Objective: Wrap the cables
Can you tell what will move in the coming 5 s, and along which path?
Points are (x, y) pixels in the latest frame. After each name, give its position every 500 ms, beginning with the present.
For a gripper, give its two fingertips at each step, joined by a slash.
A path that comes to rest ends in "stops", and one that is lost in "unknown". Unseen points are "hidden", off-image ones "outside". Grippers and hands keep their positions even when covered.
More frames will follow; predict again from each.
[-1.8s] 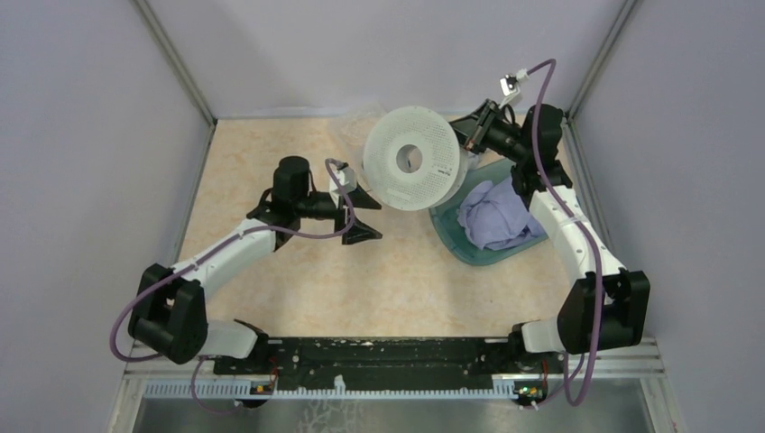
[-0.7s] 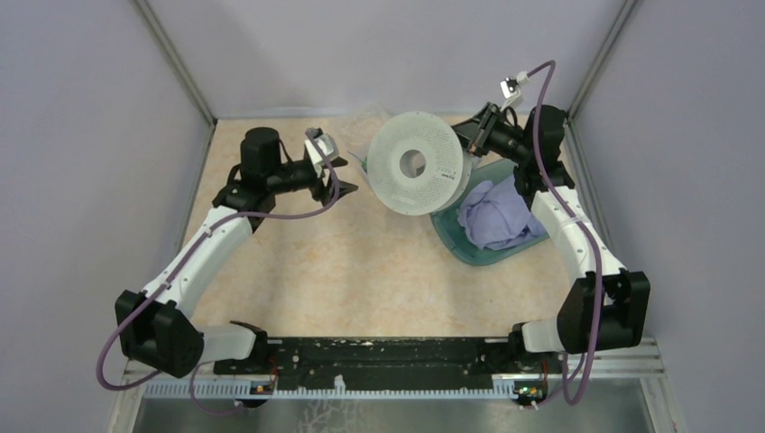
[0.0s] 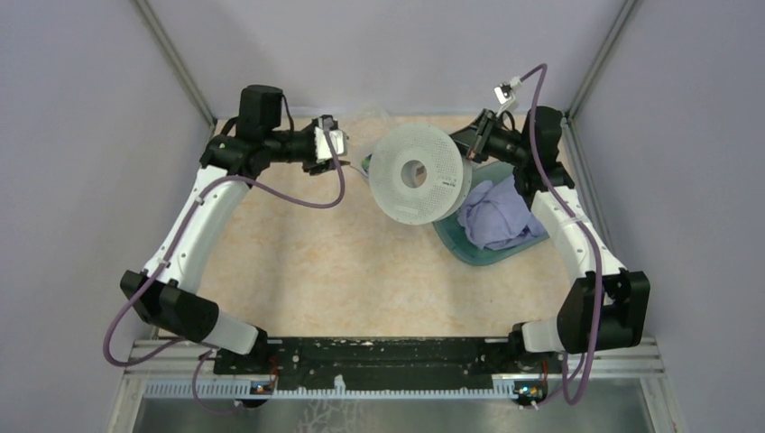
white plastic spool: (420, 173) (422, 178) (422, 178) (421, 172) (418, 159) (417, 157) (415, 158) (411, 162) (410, 166) (419, 162) (418, 160)
robot's left gripper: (349, 140)/(351, 163) (365, 169)/(362, 187) (363, 173)/(361, 184) (365, 187)/(365, 187) (393, 203)/(393, 203) (402, 207)/(402, 207) (400, 203)/(400, 203) (407, 200)/(407, 201) (412, 199)/(410, 199) (406, 202)/(404, 202) (402, 210)/(401, 213)

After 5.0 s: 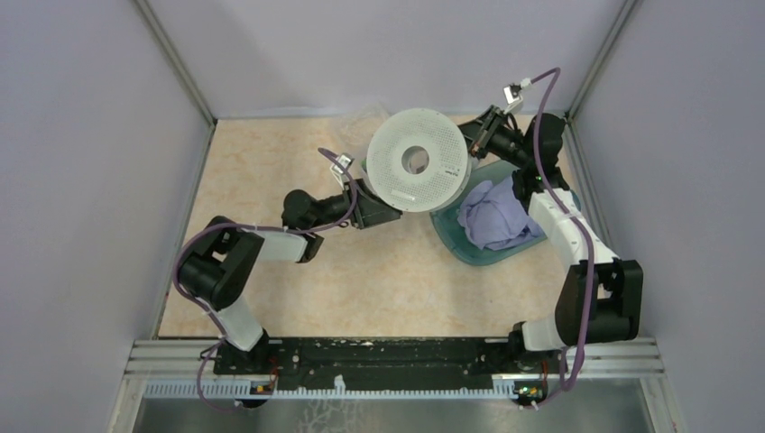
white plastic spool: (418, 160) (417, 160) (409, 172) (415, 172) (430, 171) (435, 174) (435, 172) (437, 173) (438, 174) (438, 175) (439, 166)
thin dark cable: hidden (417, 226) (371, 193) (366, 201) (401, 241) (390, 238) (403, 242) (399, 237) (397, 238) (399, 240) (405, 237)
robot's left gripper: (402, 210)/(400, 214) (383, 210)/(384, 223) (355, 210)/(359, 231) (333, 185)/(344, 208) (358, 164)/(360, 194) (397, 217)/(392, 238) (397, 232)/(395, 244) (395, 237)/(393, 251) (374, 213)/(375, 230) (393, 238)/(392, 250) (396, 253)/(396, 253)
robot's right gripper: (439, 132)/(439, 133) (438, 135)/(438, 135) (423, 151)/(423, 151) (427, 133)/(427, 133) (443, 124)/(443, 124) (446, 126)/(447, 126) (447, 124)/(448, 124) (448, 123)/(449, 123) (448, 128)/(448, 128) (448, 128)/(448, 128) (451, 123)/(452, 122)

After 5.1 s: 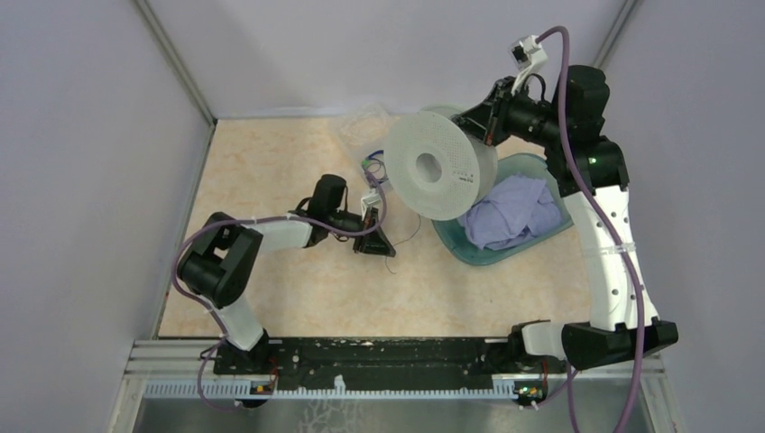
white plastic spool: (440, 163) (458, 141) (450, 173) (447, 197) (431, 204) (411, 202) (403, 205) (399, 210) (396, 218) (392, 225) (382, 231)
thin dark cable: (406, 237) (437, 239) (449, 180) (426, 161) (409, 168) (388, 163) hidden hidden hidden hidden hidden
robot's left gripper: (396, 254)/(396, 254) (421, 260)/(421, 260) (453, 221)/(453, 221) (399, 136)/(399, 136) (380, 156)/(380, 156) (375, 173)/(375, 173) (373, 182)/(373, 182) (377, 201)/(377, 201) (373, 192)/(373, 192) (375, 204)/(375, 204) (375, 210)/(375, 210)
robot's right gripper: (454, 119)/(454, 118) (478, 109)/(478, 109) (460, 145)/(460, 145) (451, 163)/(452, 162) (435, 167)/(436, 167) (418, 161)/(419, 161) (408, 163)/(408, 162) (399, 166)/(399, 166) (396, 177)/(397, 177) (387, 186)/(388, 186) (380, 192)/(380, 192)

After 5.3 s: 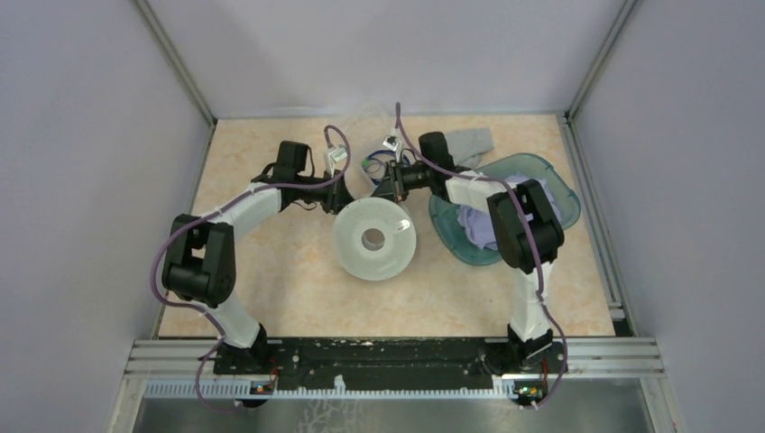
thin dark cable: hidden hidden (367, 282) (372, 278) (374, 266) (356, 263) (347, 272) (347, 273) (347, 273) (345, 273) (349, 263)
robot's left gripper: (365, 212)/(365, 212) (356, 225)/(357, 226) (354, 226)/(356, 227) (346, 219)/(350, 221) (342, 214)/(347, 218) (341, 212)/(346, 217) (338, 208)/(343, 214) (326, 224)/(332, 241) (337, 233)/(339, 259) (351, 241)/(350, 265) (341, 228)/(342, 248)
robot's right gripper: (368, 202)/(369, 202) (367, 216)/(367, 216) (366, 217)/(366, 218) (366, 214)/(368, 213) (369, 204)/(374, 202) (369, 201)/(376, 197) (370, 199)/(380, 194) (382, 194)/(395, 188) (385, 202)/(397, 191) (390, 230)/(400, 221) (393, 240)/(403, 230)

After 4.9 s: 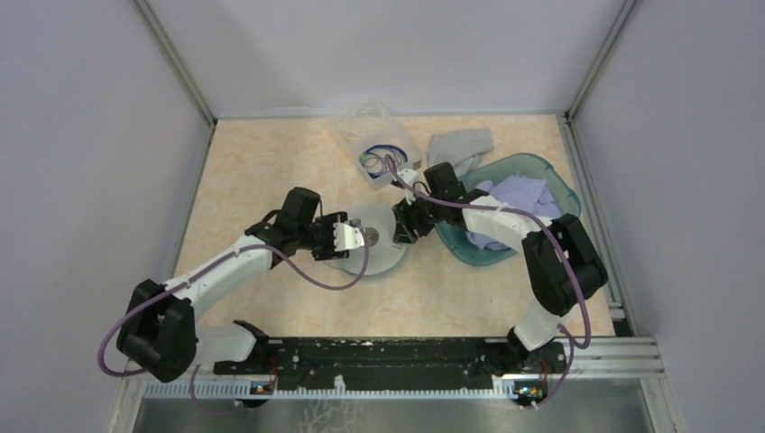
white plastic spool: (371, 238) (360, 235) (354, 233) stops
robot's left gripper: (341, 228)/(343, 249) (322, 202)/(327, 223) (304, 181)/(316, 210) (295, 188)/(315, 202) (314, 219)/(330, 217) (312, 218)/(329, 216) (315, 225)/(331, 221) (321, 227)/(336, 223) (324, 225)/(338, 224) (316, 218)/(334, 217) (321, 224)/(337, 222)
robot's right gripper: (393, 240)/(403, 230) (382, 263)/(389, 251) (398, 235)/(413, 214) (424, 197)/(448, 178) (426, 202)/(449, 183) (427, 206)/(450, 187) stops

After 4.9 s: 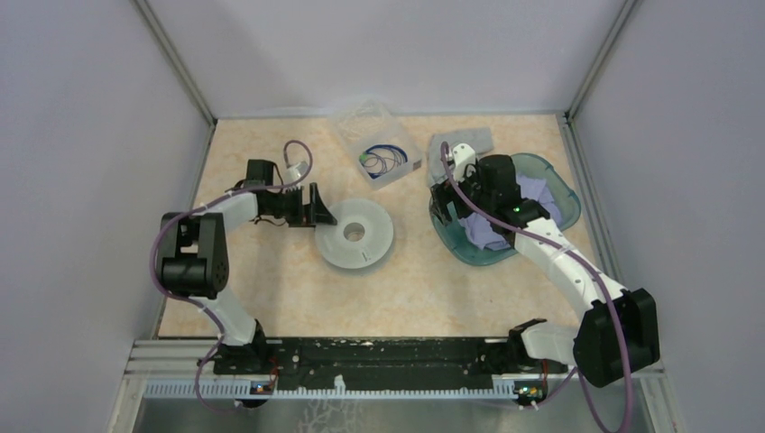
robot's left gripper: (320, 224)/(337, 222) (315, 216)/(333, 216) (317, 223)/(335, 221) (326, 226)/(343, 226) (332, 228)/(348, 229) (329, 230)/(346, 231) (321, 227)/(338, 228) (294, 205)/(317, 212) (248, 161)/(283, 170) (247, 163)/(283, 173) (248, 164)/(284, 177)
robot's right gripper: (432, 207)/(456, 190) (433, 207)/(456, 190) (433, 207)/(457, 190) (433, 207)/(457, 190) (433, 207)/(457, 190) (433, 207)/(457, 190) (434, 208)/(457, 191) (441, 203)/(468, 187) (465, 164)/(502, 152) (471, 171)/(510, 159) (473, 175)/(513, 163)

